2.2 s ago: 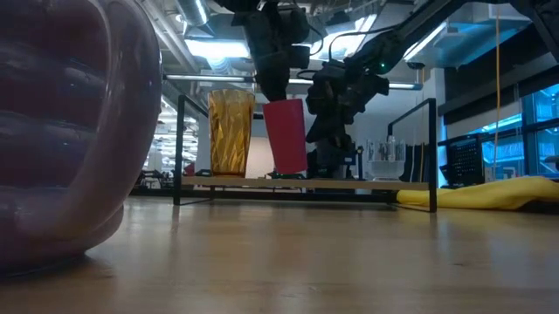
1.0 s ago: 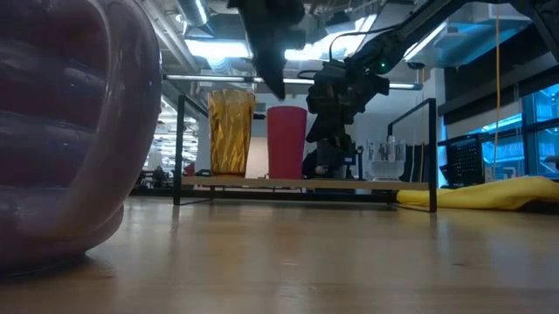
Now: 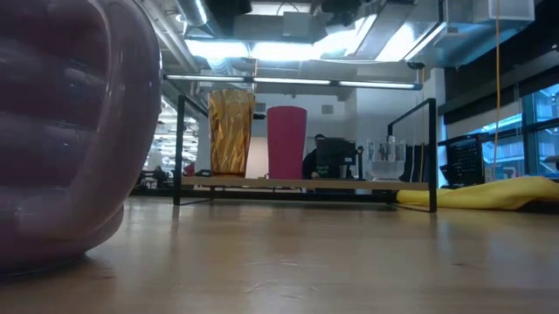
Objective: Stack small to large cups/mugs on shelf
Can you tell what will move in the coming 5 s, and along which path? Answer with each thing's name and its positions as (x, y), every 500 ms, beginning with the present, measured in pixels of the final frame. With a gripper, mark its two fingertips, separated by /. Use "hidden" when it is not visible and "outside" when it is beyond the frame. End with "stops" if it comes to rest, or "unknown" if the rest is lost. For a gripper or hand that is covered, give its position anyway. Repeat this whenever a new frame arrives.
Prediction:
lilac ribbed mug: (63, 131) (63, 131) (63, 131) (67, 130) (77, 129) (249, 153) (330, 161) stops
robot's left gripper: (234, 42)/(232, 38) (167, 27)/(168, 19) (7, 13)/outside outside outside (200, 173)/(211, 166) (296, 143)/(306, 134) (244, 122)/(253, 111) (242, 3)/outside (236, 5)/outside (237, 16)/(245, 2)
robot's right gripper: (322, 12)/(321, 13) outside outside outside outside outside outside (398, 6)/(396, 13) (351, 68)/(356, 88) (332, 90)/(339, 108) (336, 119)/(341, 136)

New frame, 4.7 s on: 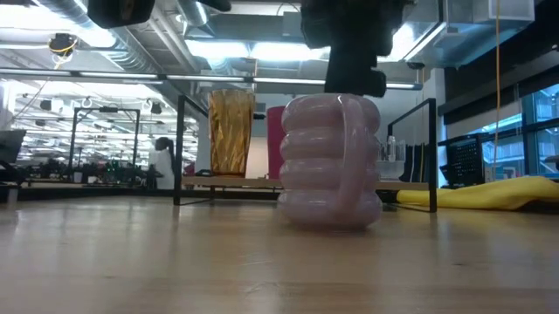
lilac ribbed mug: (330, 161) (330, 161) (337, 164) (347, 147) (348, 103) (346, 108) (335, 117) (336, 136) (338, 144) (338, 147) (339, 149)
robot's left gripper: (237, 14)/outside (236, 18)/(244, 3) (231, 26)/(239, 12) (230, 27)/(238, 14) (230, 27)/(237, 14) (229, 27)/(237, 13) (240, 39)/(247, 28) (245, 44)/(253, 33) stops
robot's right gripper: (328, 92)/(334, 111) (336, 123)/(341, 139) (341, 134)/(343, 140) (348, 140)/(349, 142) (341, 82)/(342, 84) (345, 97)/(346, 98) (336, 105)/(337, 106) (337, 128)/(338, 128) (338, 133)/(339, 134) (337, 132)/(339, 134) (343, 134)/(345, 135)

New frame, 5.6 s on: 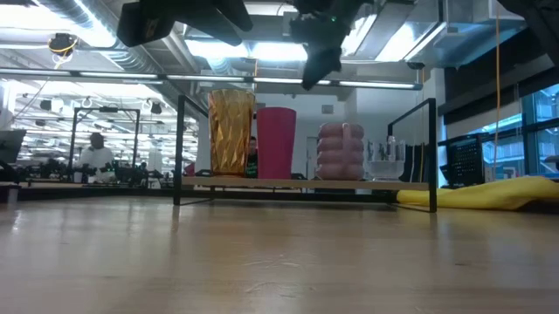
pink plastic tumbler: (276, 143) (276, 143) (276, 143) (278, 143) (280, 142) (284, 141) stops
robot's right gripper: (304, 88)/(307, 91) (288, 93)/(291, 97) (285, 111)/(288, 114) (284, 112)/(288, 115) (286, 120)/(289, 123) (293, 123)/(294, 124) (291, 123)/(292, 124) (289, 122)/(290, 123) (294, 123)/(295, 123) (292, 121)/(292, 122) (291, 118)/(293, 120)

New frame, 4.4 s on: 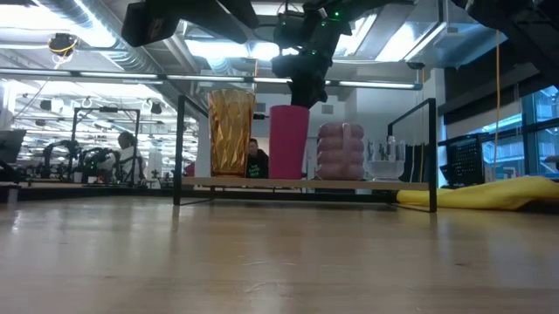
robot's left gripper: (252, 46)/(260, 35) (252, 46)/(260, 36) outside outside outside outside (140, 71)/(133, 63) (153, 111)/(149, 106) (149, 123)/(144, 119) stops
robot's right gripper: (292, 121)/(292, 122) (291, 120)/(292, 122) (298, 39)/(300, 43) outside outside outside (480, 9)/(469, 17) (465, 40)/(455, 46) (461, 63)/(452, 69) stops

